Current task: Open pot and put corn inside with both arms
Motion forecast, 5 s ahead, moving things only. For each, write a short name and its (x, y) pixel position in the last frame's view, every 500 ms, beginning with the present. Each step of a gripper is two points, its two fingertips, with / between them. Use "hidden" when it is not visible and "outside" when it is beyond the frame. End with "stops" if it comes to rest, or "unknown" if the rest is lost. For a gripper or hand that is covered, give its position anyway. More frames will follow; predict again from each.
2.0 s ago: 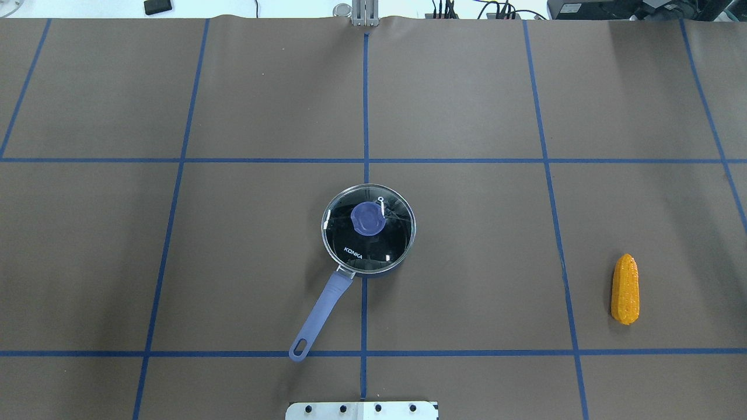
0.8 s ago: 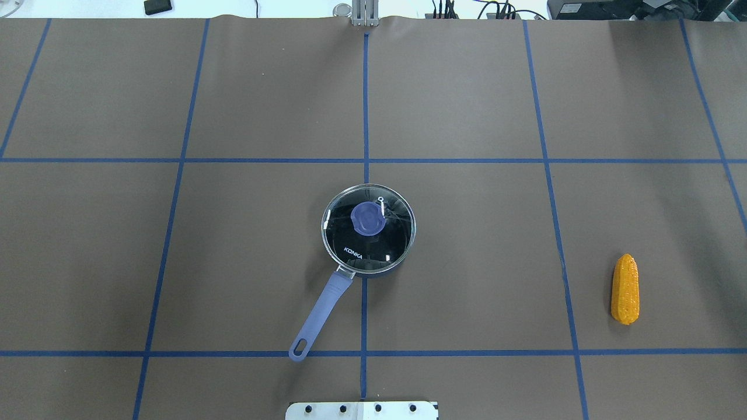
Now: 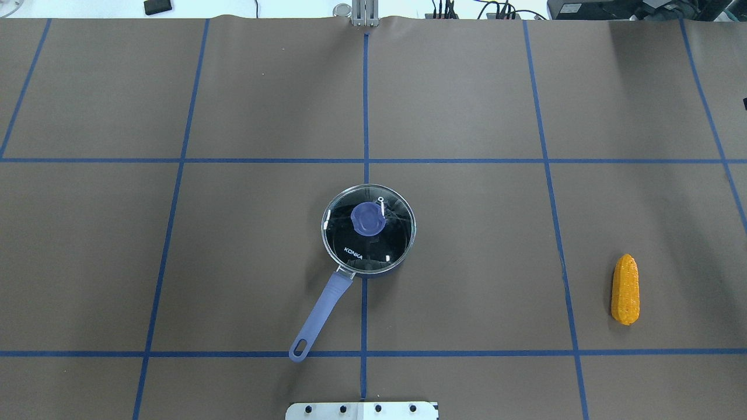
glass lid with blue knob: (369, 229) (369, 229) (369, 229) (369, 229) (369, 229) (369, 229) (370, 228) (360, 222) (302, 206) (193, 187) (123, 196)
robot's left gripper: outside (98, 119)/(143, 121) (217, 160)/(272, 157) (312, 194)/(364, 191) (344, 205)/(393, 203) (346, 209)/(395, 207) (352, 212)/(390, 210) (351, 204)/(383, 203) (284, 185)/(318, 189) (175, 159)/(206, 170) (96, 179)/(121, 194)
robot's right gripper: outside (704, 107)/outside (683, 124)/(728, 120) (682, 131)/(727, 126) (682, 131)/(727, 126) (681, 131)/(726, 126) (679, 130)/(724, 125) (679, 129)/(724, 124) (677, 131)/(722, 125) (672, 135)/(716, 129) (671, 137)/(715, 132)

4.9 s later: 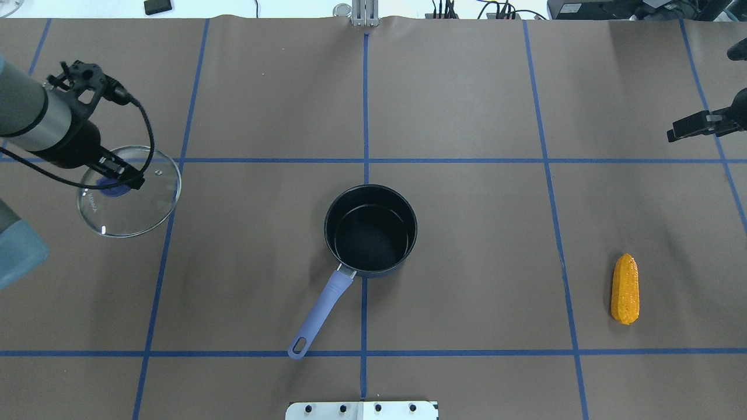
glass lid with blue knob: (128, 191) (109, 209) (90, 227) (77, 239) stops
yellow corn cob: (626, 289) (626, 289) (626, 289) (626, 289) (626, 289) (626, 289) (626, 289) (626, 289) (625, 289) (620, 284) (577, 248)
robot's left gripper: (115, 168)/(141, 182) (62, 206)/(84, 223) (60, 218)/(78, 235) (62, 215)/(84, 237) (10, 178)/(40, 201) outside outside outside stops
robot's right gripper: (671, 137)/(715, 131) (670, 138)/(714, 133) (670, 139)/(714, 133) (670, 138)/(714, 133) (666, 140)/(710, 135) (635, 153)/(679, 150) (601, 199)/(647, 199) (617, 252)/(664, 255) (601, 280)/(645, 283) (608, 283)/(629, 284) (568, 247)/(587, 248)

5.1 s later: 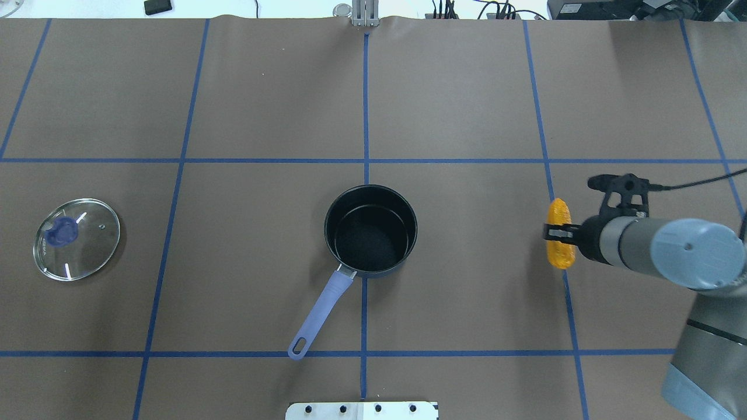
yellow corn cob: (560, 233) (471, 193) (406, 213) (364, 231) (370, 235) (374, 236) stops
robot's right gripper: (549, 232)/(568, 234) (459, 188)/(480, 191) (375, 197)/(396, 201) (345, 208)/(385, 215) (382, 144)/(430, 151) (539, 64)/(588, 59) (718, 81)/outside outside outside stops

